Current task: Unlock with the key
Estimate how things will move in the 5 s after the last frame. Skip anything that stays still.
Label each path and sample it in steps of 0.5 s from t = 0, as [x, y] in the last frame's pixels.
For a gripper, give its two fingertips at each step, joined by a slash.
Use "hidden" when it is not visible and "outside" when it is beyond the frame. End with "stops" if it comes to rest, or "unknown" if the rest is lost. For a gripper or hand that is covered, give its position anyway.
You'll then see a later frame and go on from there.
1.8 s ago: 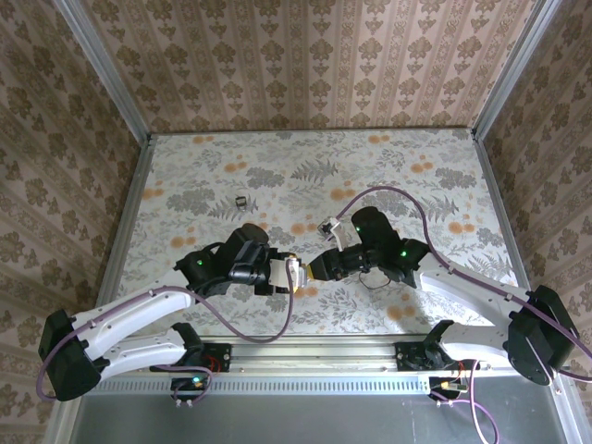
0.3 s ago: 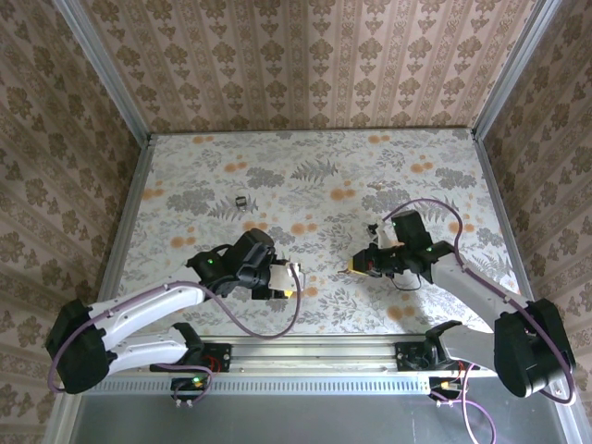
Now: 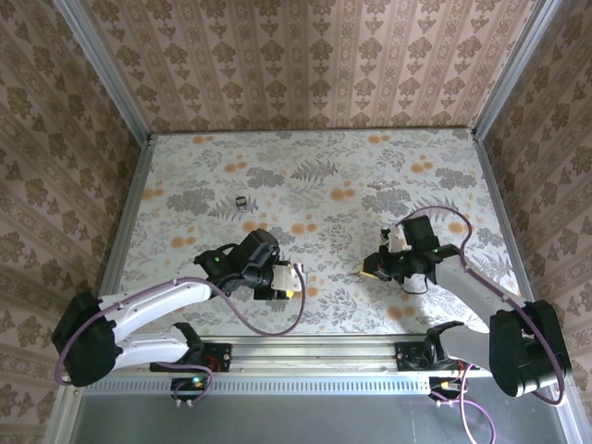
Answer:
silver key with ring: [356, 274] [367, 278] stops
robot's left gripper: [291, 276]/[290, 290] [292, 277]/[291, 291] [293, 282]/[291, 295] [293, 285]/[292, 297] [299, 284]/[299, 284] [297, 255]/[298, 283] [282, 234]/[294, 270] [272, 250]/[283, 287] [276, 257]/[284, 294] stops
robot's right gripper: [361, 269]/[361, 269] [371, 275]/[371, 276] [367, 272]/[374, 278] [383, 244]/[404, 253] [393, 217]/[413, 228] [387, 202]/[405, 211] [377, 187]/[394, 193] [371, 213]/[388, 218] [357, 249]/[376, 251] [360, 273]/[376, 274] [362, 280]/[374, 280]

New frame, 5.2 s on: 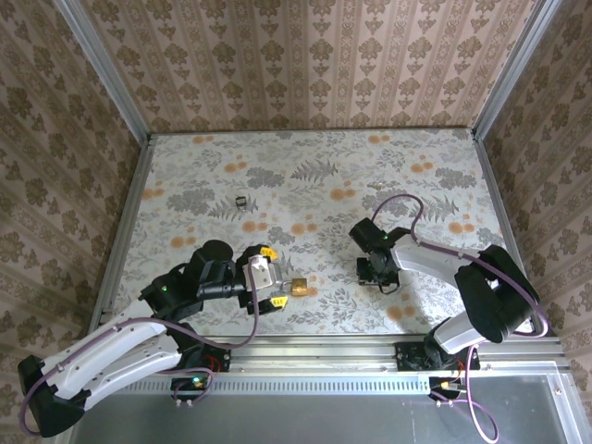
silver key with ring: [365, 280] [365, 280] hidden [352, 254] [350, 256] [348, 257] [346, 259] [345, 261] hidden hidden hidden
robot's left gripper: [277, 259]/[285, 296] [281, 259]/[289, 295] [328, 265]/[329, 303] [341, 254]/[339, 277] [345, 254]/[343, 268] [345, 260]/[343, 269] [342, 264]/[342, 264] [342, 266]/[342, 266] stops
robot's right gripper: [366, 281]/[375, 281] [371, 279]/[371, 279] [363, 253]/[363, 253] [357, 256]/[358, 256] [353, 260]/[353, 260] [351, 260]/[352, 260] [350, 262]/[351, 262] [344, 266]/[353, 265] [343, 264]/[360, 264] [341, 266]/[349, 266] [343, 265]/[344, 265]

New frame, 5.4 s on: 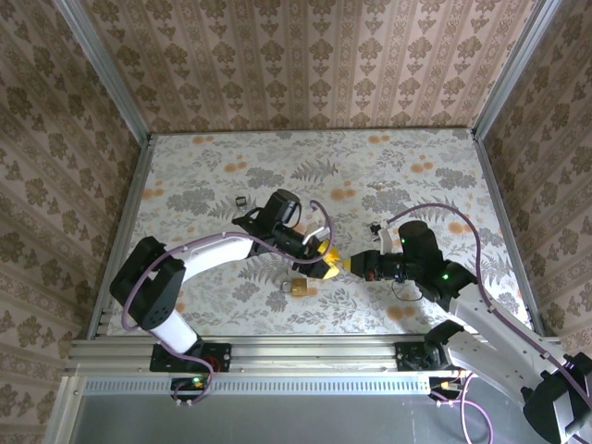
small black padlock: [241, 203] [241, 203] hidden hidden [241, 203] [242, 203] [243, 207] [248, 212] [255, 215] stops
silver key with ring: [340, 263] [342, 262] [334, 249] [330, 245] [330, 245] [331, 246] [332, 248] [333, 250] [334, 252] [336, 255] [337, 257]
robot's left gripper: [338, 260]/[337, 272] [277, 217]/[284, 244] [242, 196]/[252, 213] [227, 204]/[245, 208] [228, 206]/[246, 206] [238, 201]/[254, 201] [238, 205]/[254, 205] [250, 222]/[266, 220] [248, 217]/[266, 217] [253, 209]/[270, 209] [260, 210]/[274, 211]
robot's right gripper: [345, 264]/[345, 264] [346, 262]/[346, 262] [338, 251]/[338, 251] [334, 247]/[334, 247] [334, 247]/[334, 247] [335, 248]/[335, 248] [335, 249]/[336, 249] [337, 251]/[337, 251] [337, 253]/[338, 253] [339, 257]/[339, 257] [340, 258]/[340, 258]

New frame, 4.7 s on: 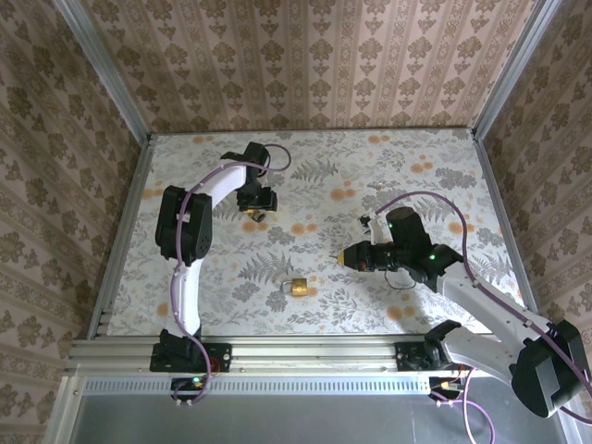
small black padlock: [257, 216] [255, 216] [254, 216] [254, 217] [254, 218] [253, 218] [253, 218] [253, 218] [250, 218] [243, 218] [232, 222]
robot's left gripper: [254, 211]/[270, 211] [261, 212]/[277, 213] [249, 207]/[268, 208] [245, 220]/[264, 219] [250, 214]/[268, 215] [251, 218]/[269, 219] [250, 218]/[267, 219] [249, 219]/[260, 219] [250, 218]/[254, 218] [243, 217]/[245, 216] [232, 225]/[233, 225]

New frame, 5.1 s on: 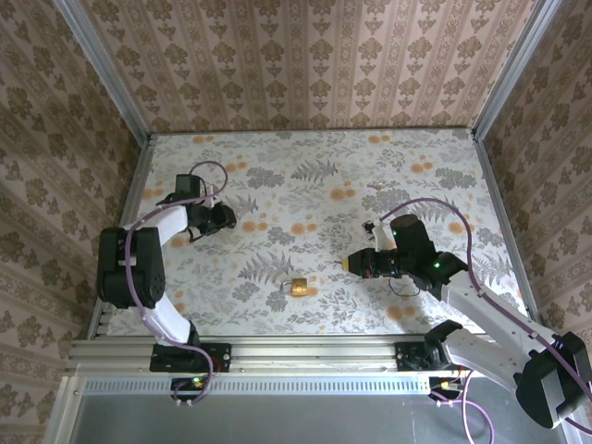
small black padlock: [230, 223] [229, 223] [229, 223] [230, 223] [233, 223] [235, 223] [254, 204] [288, 178] [308, 195] [319, 206] [305, 136]
silver key with ring: [340, 262] [341, 264] [341, 265] [341, 265] [342, 265] [342, 265] [341, 259] [334, 238] [332, 226] [338, 231] [333, 161]
robot's left gripper: [231, 223]/[235, 221] [225, 221]/[240, 219] [223, 226]/[239, 227] [226, 222]/[241, 223] [228, 221]/[242, 222] [234, 222]/[241, 222] [249, 221]/[256, 219] [289, 165]/[291, 163] [307, 197]/[310, 194] [318, 209]/[320, 206] [314, 132]/[314, 132]
robot's right gripper: [344, 264]/[345, 264] [345, 265]/[345, 265] [345, 265]/[345, 265] [345, 266]/[345, 266] [345, 267]/[346, 267] [346, 267]/[346, 267] [346, 265]/[346, 265] [333, 238]/[333, 238] [336, 228]/[337, 228] [340, 238]/[341, 238] [342, 170]/[342, 170]

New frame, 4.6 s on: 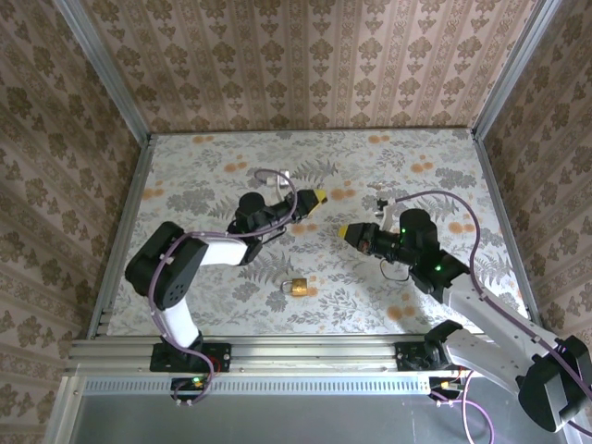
small black padlock: [323, 197] [300, 121] [277, 68] [292, 68] [282, 73] [281, 81] [279, 84] [276, 100] [271, 206] [262, 267] [262, 266]
silver key with ring: [338, 228] [332, 144] [312, 99] [294, 111] [291, 120] [292, 117] [293, 117] [304, 126] [341, 161] [341, 178] [352, 185]
robot's left gripper: [322, 197]/[323, 195] [308, 119]/[307, 120] [279, 66]/[277, 72] [294, 65]/[292, 71] [285, 70]/[283, 77] [284, 78]/[281, 85] [283, 81]/[280, 88] [276, 96]/[274, 103] [271, 212]/[275, 210] [259, 268]/[266, 267] [247, 263]/[279, 265]
robot's right gripper: [341, 230]/[341, 231] [338, 151]/[338, 151] [315, 99]/[315, 99] [299, 108]/[299, 109] [297, 117]/[296, 117] [297, 114]/[297, 114] [299, 114]/[299, 115] [308, 124]/[308, 124] [348, 166]/[348, 167] [346, 180]/[346, 180] [355, 187]/[355, 187]

